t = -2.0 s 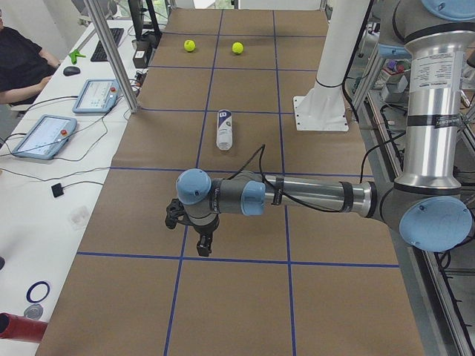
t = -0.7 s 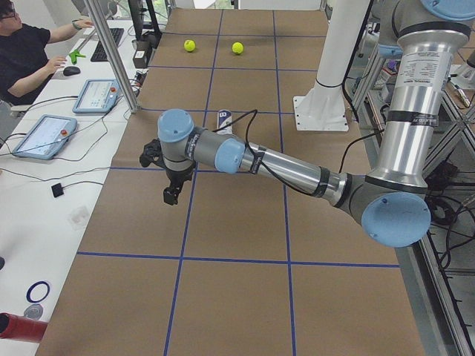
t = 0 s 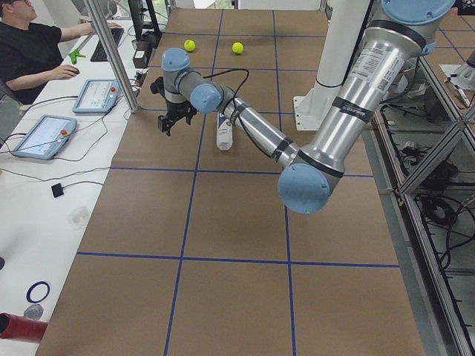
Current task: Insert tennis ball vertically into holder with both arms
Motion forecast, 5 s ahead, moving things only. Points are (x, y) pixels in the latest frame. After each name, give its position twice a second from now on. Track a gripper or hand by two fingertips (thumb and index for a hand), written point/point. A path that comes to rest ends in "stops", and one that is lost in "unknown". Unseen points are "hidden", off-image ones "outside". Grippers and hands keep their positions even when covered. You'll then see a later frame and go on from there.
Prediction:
hand on the right: (96, 30)/(102, 27) (103, 30)/(111, 28) (110, 29)/(119, 29) stops
robot's left gripper: (173, 127)/(191, 119) (200, 109)/(218, 105) (209, 99)/(227, 99) (216, 103)/(233, 104) (217, 107)/(233, 109) (216, 110)/(232, 112) (217, 112)/(233, 114) stops

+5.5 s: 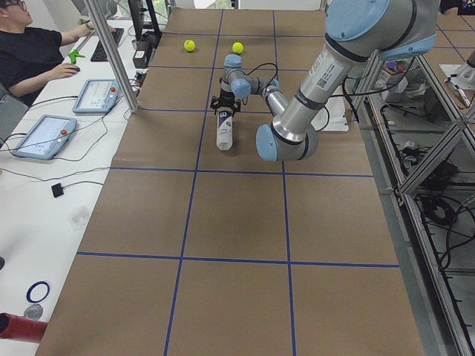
white tennis ball can: (224, 130) (224, 129) (223, 127) (222, 120) (223, 101) (216, 87) (208, 76) (206, 93) (209, 96) (212, 99) (214, 100)
hand on the left: (71, 65)/(79, 68) (71, 64)/(79, 68) (71, 64)/(79, 68) (71, 64)/(79, 68) (71, 64)/(79, 68) (71, 65)/(79, 68) (71, 64)/(79, 68) (71, 63)/(79, 68) (72, 59)/(79, 64) (72, 55)/(78, 59) (70, 51)/(76, 55)
hand on the right: (110, 29)/(117, 30) (110, 32)/(117, 31) (110, 33)/(118, 33) (110, 33)/(119, 33) (110, 33)/(119, 33) (110, 33)/(118, 33) (109, 33)/(117, 33) (93, 39)/(101, 38) (68, 34)/(71, 34) (43, 28)/(39, 30) (35, 26)/(30, 28)
robot's left gripper: (216, 115)/(232, 117) (216, 116)/(232, 118) (216, 115)/(230, 117) (216, 105)/(229, 108) (213, 81)/(227, 82) (204, 54)/(217, 51) (197, 61)/(210, 54) (196, 80)/(208, 73) (199, 87)/(211, 80) (202, 86)/(214, 80) (205, 86)/(217, 79)

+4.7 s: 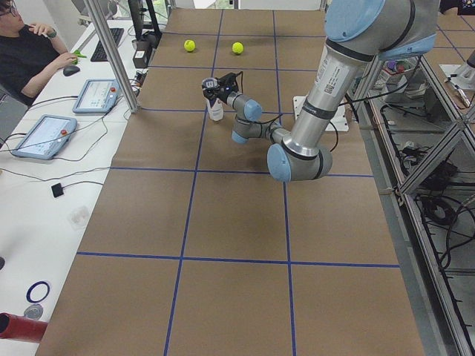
green-handled tool: (78, 53) (74, 48) (69, 44) (56, 33) (53, 24) (59, 19) (63, 16) (62, 18) (61, 20) stops
hand on the left: (72, 54)/(78, 58) (68, 50)/(74, 53) (65, 46)/(71, 49) (53, 41)/(60, 43) (51, 44)/(59, 45) (58, 51)/(65, 54) (62, 56)/(69, 60) stops
hand on the right: (34, 26)/(29, 28) (36, 26)/(31, 28) (37, 25)/(32, 28) (45, 15)/(40, 14) (48, 12)/(42, 9) (45, 15)/(40, 13) (43, 18)/(37, 16) (42, 19)/(36, 18) (41, 21)/(35, 20) stops
robot's left gripper: (203, 86)/(215, 80) (206, 86)/(217, 79) (205, 88)/(219, 80) (206, 79)/(221, 71) (202, 66)/(217, 59) (198, 86)/(213, 75) (199, 117)/(214, 106) (198, 129)/(212, 118) stops
robot's right gripper: (232, 6)/(233, 1) (232, 6)/(233, 1) (232, 6)/(233, 1) (232, 6)/(233, 1) (232, 5)/(232, 0) (230, 4)/outside (231, 17)/(230, 12) (232, 34)/(231, 29) (236, 43)/(234, 37) (238, 48)/(236, 42) (239, 51)/(237, 44)

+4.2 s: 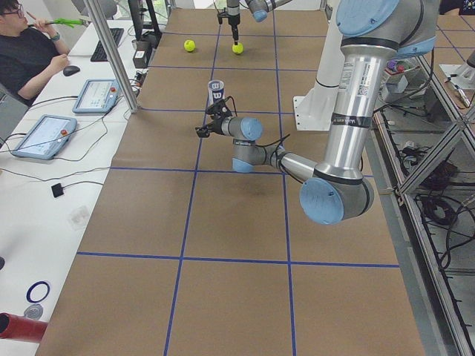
yellow tennis ball: (237, 48) (237, 48) (237, 48) (237, 48) (234, 44) (229, 39) (220, 35) (210, 30) stops
green-handled tool: (61, 22) (61, 22) (61, 23) (61, 24) (60, 25) (59, 25) (49, 26) (34, 27) stops
hand on the left: (62, 56)/(69, 60) (63, 57)/(69, 61) (63, 59)/(70, 62) (64, 61)/(71, 64) (71, 65)/(79, 70) (71, 65)/(79, 70) outside outside outside outside outside
hand on the right: (40, 22)/(34, 22) (39, 22)/(33, 22) (39, 22)/(33, 22) (38, 22)/(32, 22) (37, 23)/(31, 22) (35, 23)/(30, 22) (29, 22)/(23, 21) (19, 22)/(13, 20) stops
robot's left gripper: (197, 129)/(211, 118) (196, 128)/(210, 117) (195, 129)/(209, 118) (195, 130)/(209, 119) (194, 128)/(208, 117) (203, 127)/(217, 117) (222, 125)/(235, 116) (226, 118)/(239, 110) (223, 114)/(236, 106) (215, 111)/(228, 104) (211, 112)/(224, 105)
robot's right gripper: (237, 46)/(235, 40) (239, 50)/(237, 43) (239, 51)/(237, 44) (239, 52)/(237, 46) (236, 47)/(235, 44) (223, 39)/(223, 36) (215, 34)/(215, 32) (210, 31)/(210, 29) (209, 33)/(209, 31) stops

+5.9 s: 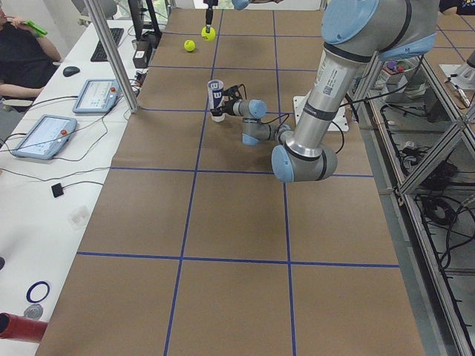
yellow tennis ball: (208, 33) (207, 33) (207, 34) (211, 40) (214, 46) (215, 53) (216, 60) (215, 65) (214, 71) (213, 75) hidden
robot's right gripper: (208, 34)/(208, 33) (207, 33)/(206, 32) (206, 33)/(206, 33) (209, 37)/(209, 37) (213, 46)/(213, 46) (216, 54)/(216, 53) (216, 63)/(215, 62) (211, 74)/(211, 72) (212, 76)/(212, 74) (212, 75)/(212, 72) (213, 73)/(213, 70)

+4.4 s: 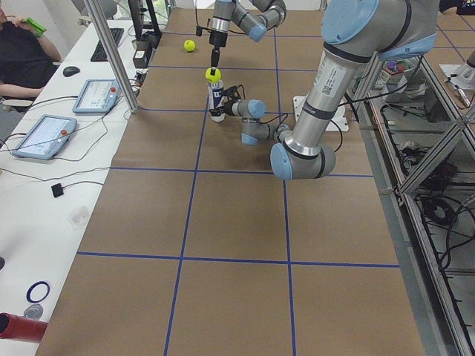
green-handled tool: (32, 25) (32, 25) (29, 22) (25, 17) (22, 15) (19, 13) (19, 14) (20, 15) (22, 15) (24, 17) (26, 18)
robot's right gripper: (212, 76)/(212, 74) (213, 74)/(212, 70) (215, 71)/(214, 68) (212, 68)/(212, 65) (197, 53)/(198, 48) (190, 35)/(190, 27) (187, 40)/(186, 32) (189, 47)/(189, 38) (191, 49)/(190, 39) stops

